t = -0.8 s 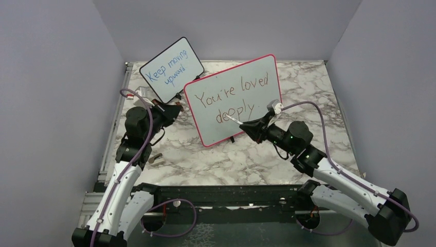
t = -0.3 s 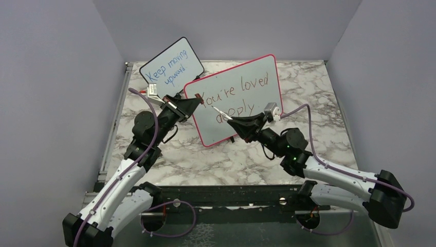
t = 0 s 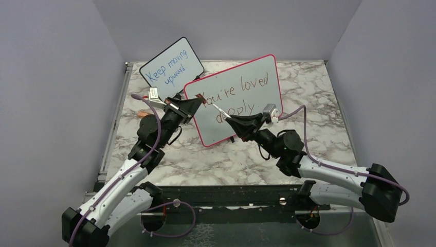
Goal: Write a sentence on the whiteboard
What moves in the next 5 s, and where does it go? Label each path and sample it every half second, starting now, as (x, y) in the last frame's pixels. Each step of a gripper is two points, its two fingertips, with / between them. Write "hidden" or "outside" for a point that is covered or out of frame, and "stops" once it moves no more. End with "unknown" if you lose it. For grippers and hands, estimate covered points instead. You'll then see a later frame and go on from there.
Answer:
white marker pen: (227, 115) (225, 115) (225, 115) (225, 115) (225, 114) (225, 114) (225, 113) (226, 115) (231, 117) (238, 148) (241, 164)
brown marker cap: (201, 98) (202, 98) (204, 97) (205, 98) (207, 98) (210, 99) (212, 99) (213, 102) (219, 105) (226, 140) (230, 157)
robot's left gripper: (201, 98)/(201, 97) (203, 97)/(203, 97) (204, 96)/(204, 96) (205, 97)/(205, 97) (206, 97)/(206, 97) (211, 99)/(211, 99) (213, 100)/(213, 99) (213, 100)/(213, 100) (209, 116)/(212, 115) (180, 125)/(195, 121) (165, 129)/(184, 127)
robot's right gripper: (227, 118)/(228, 116) (225, 117)/(227, 116) (224, 118)/(226, 116) (224, 118)/(226, 116) (226, 116)/(227, 114) (225, 116)/(227, 114) (224, 112)/(225, 111) (224, 112)/(225, 110) (230, 119)/(231, 117) (238, 148)/(239, 147) (240, 162)/(241, 161)

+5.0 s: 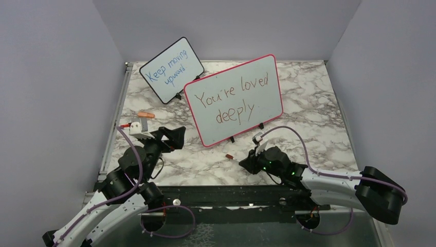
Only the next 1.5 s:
robot's left gripper: (165, 129)/(184, 127) (163, 129)/(182, 128) (155, 127)/(175, 126) (132, 128)/(151, 123)
robot's right gripper: (240, 162)/(241, 161) (247, 163)/(253, 161) (274, 130)/(290, 131) (304, 128)/(322, 134)

